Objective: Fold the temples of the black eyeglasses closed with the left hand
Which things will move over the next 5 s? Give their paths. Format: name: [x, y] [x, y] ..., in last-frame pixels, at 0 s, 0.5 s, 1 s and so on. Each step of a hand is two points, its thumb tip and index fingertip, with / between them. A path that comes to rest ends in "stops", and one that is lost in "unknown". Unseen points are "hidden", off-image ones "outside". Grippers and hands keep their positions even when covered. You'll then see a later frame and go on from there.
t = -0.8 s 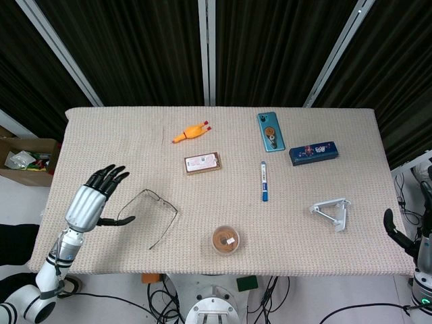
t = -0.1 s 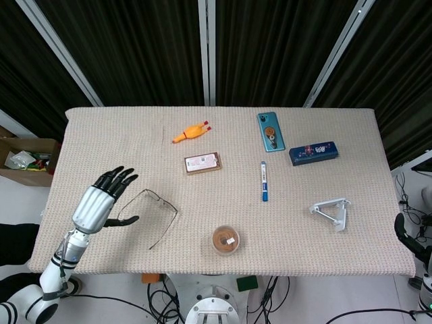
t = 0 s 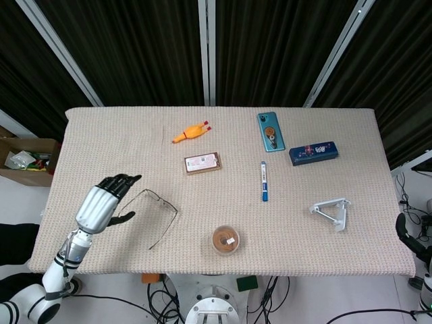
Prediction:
black wire eyeglasses: [152, 213] [152, 213] [152, 213] [156, 208] [161, 201] [164, 196] [165, 193] [167, 193] [169, 197] stops
left robot hand: [134, 213]/[141, 176] [141, 211]/[155, 190] [145, 217]/[160, 199] [152, 216]/[167, 199] [155, 213]/[169, 196] [136, 214]/[149, 199] [116, 196]/[124, 176] [134, 193]/[145, 171] [150, 200]/[164, 180] [149, 202]/[162, 180] [157, 213]/[173, 192]
right robot hand: [402, 214]/[431, 190] [402, 211]/[431, 191] [407, 212]/[431, 195] [411, 212]/[431, 198] [413, 211]/[431, 198] [415, 212]/[431, 199] [414, 214]/[431, 201] stops

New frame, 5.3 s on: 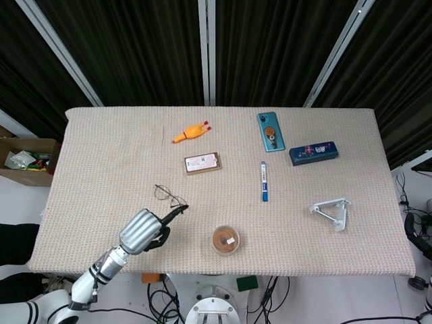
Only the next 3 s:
left robot hand: [168, 227]/[188, 207] [181, 225]/[200, 207] [171, 217]/[188, 196] [162, 214]/[176, 194] [161, 213]/[176, 193] [143, 209]/[152, 185] [114, 205]/[115, 176]
right robot hand: [410, 213]/[431, 200] [408, 213]/[431, 199] [408, 212]/[431, 198] [405, 211]/[431, 197] [404, 212]/[431, 197] [407, 217]/[431, 199] [410, 223]/[431, 202]

